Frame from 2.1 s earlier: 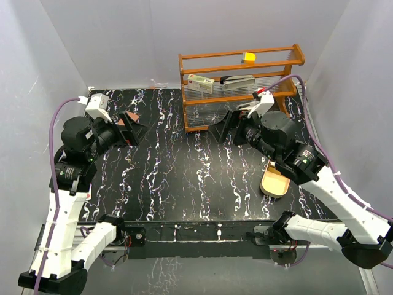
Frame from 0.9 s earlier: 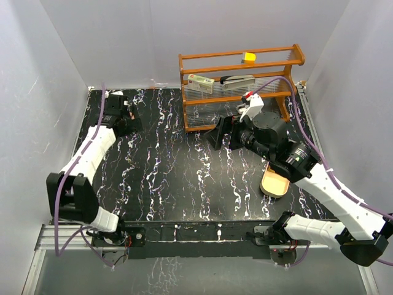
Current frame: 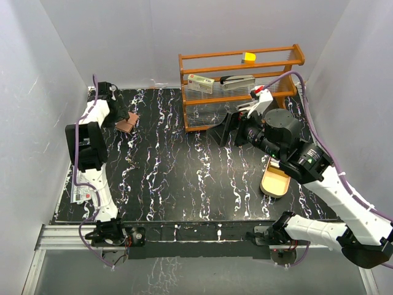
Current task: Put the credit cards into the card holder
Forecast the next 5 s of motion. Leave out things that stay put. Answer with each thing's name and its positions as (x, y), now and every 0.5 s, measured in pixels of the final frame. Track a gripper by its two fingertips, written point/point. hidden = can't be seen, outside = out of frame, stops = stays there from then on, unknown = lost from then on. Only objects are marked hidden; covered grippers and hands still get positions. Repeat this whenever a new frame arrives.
brown leather card holder: (128, 122) (128, 122) (128, 122) (128, 122) (128, 122) (128, 122) (133, 124) (142, 131) (163, 145) (180, 156) (193, 162)
robot's left gripper: (112, 126)/(126, 121) (117, 130)/(128, 125) (122, 140)/(132, 136) (133, 152)/(143, 149) (125, 130)/(136, 126) (118, 117)/(128, 112) (123, 122)/(130, 119) (135, 130)/(140, 128) (154, 147)/(159, 145) (175, 159)/(180, 157) (184, 172)/(189, 169)
robot's right gripper: (207, 129)/(229, 123) (211, 131)/(233, 126) (216, 134)/(237, 130) (219, 139)/(239, 135) (220, 141)/(241, 137) (219, 139)/(241, 136) (218, 139)/(241, 136) (222, 141)/(244, 138) (222, 149)/(244, 147) (220, 158)/(240, 159) (211, 161)/(224, 161)

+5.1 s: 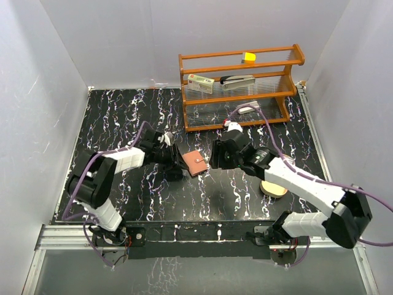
brown leather card holder: (195, 163) (195, 163) (195, 163) (194, 162) (193, 162) (193, 162) (191, 166) (188, 173) (184, 177) stops
robot's left gripper: (182, 171)/(188, 168) (157, 152)/(168, 150) (142, 155)/(154, 156) (140, 156)/(153, 156) (139, 155)/(152, 156) (138, 156)/(152, 156) (152, 164)/(162, 162) (167, 171)/(175, 167) (169, 175)/(178, 171) (170, 176)/(178, 172) (168, 180)/(177, 176)
robot's right gripper: (211, 162)/(222, 162) (201, 159)/(209, 157) (195, 161)/(202, 159) (194, 162)/(199, 160) (193, 160)/(199, 158) (195, 158)/(197, 157) (198, 165)/(200, 165) (194, 168)/(196, 167) (193, 171)/(194, 170) (189, 170)/(191, 169) (205, 177)/(206, 177)

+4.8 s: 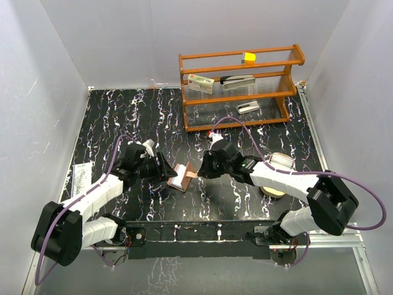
brown leather card holder: (182, 177) (185, 178) (188, 179) (191, 179) (192, 179) (187, 179) (185, 181) stops
robot's left gripper: (168, 178)/(177, 174) (169, 180)/(178, 176) (169, 181)/(178, 177) (170, 181)/(178, 177) (177, 179)/(181, 177) (176, 177)/(177, 177) (172, 180)/(173, 179) stops
robot's right gripper: (198, 174)/(200, 173) (209, 178)/(210, 177) (215, 180)/(216, 180) (216, 181)/(218, 180) (214, 181)/(216, 181) (206, 175)/(213, 174) (187, 170)/(199, 171) (178, 171)/(191, 173) (177, 174)/(190, 176) (176, 174)/(190, 177) (179, 173)/(192, 175)

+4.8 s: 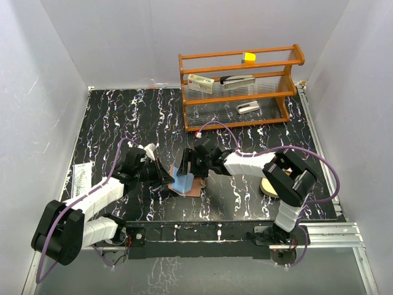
robot's right gripper: (178, 173)/(191, 175) (191, 173)/(204, 173) (185, 170)/(194, 170) (178, 174)/(188, 175) (175, 175)/(187, 177) (173, 172)/(186, 174) (175, 173)/(187, 175) (178, 173)/(191, 174) (181, 172)/(195, 173) (177, 165)/(189, 166) (181, 175)/(189, 175)

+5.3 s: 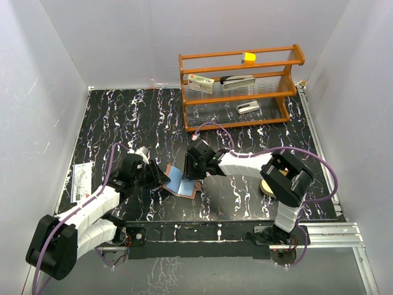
robot's right gripper: (183, 178)/(189, 178) (180, 180)/(186, 180) (178, 177)/(183, 177) (188, 178)/(193, 177) (210, 155)/(219, 151) (252, 155)/(262, 145) (273, 167)/(281, 156) (277, 169)/(284, 158) (275, 166)/(282, 157) (278, 164)/(281, 160) (279, 162)/(280, 161)

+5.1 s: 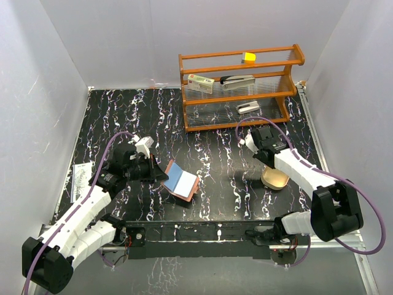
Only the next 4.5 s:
brown leather card holder: (180, 181) (182, 179) (184, 182) (186, 186) (185, 188) stops
gold credit card: hidden hidden hidden (203, 171) (193, 183) (193, 186) (192, 187) (189, 188) stops
robot's left gripper: (167, 177)/(168, 177) (168, 175)/(169, 175) (173, 178)/(174, 177) (173, 183)/(173, 183) (170, 188)/(172, 187) (165, 190)/(166, 190) stops
robot's right gripper: (278, 161)/(279, 160) (270, 155)/(272, 154) (250, 142)/(251, 141) (214, 160)/(215, 161) (194, 178)/(195, 178) (197, 181)/(199, 181) (195, 182)/(196, 182) (192, 182)/(194, 182) stops

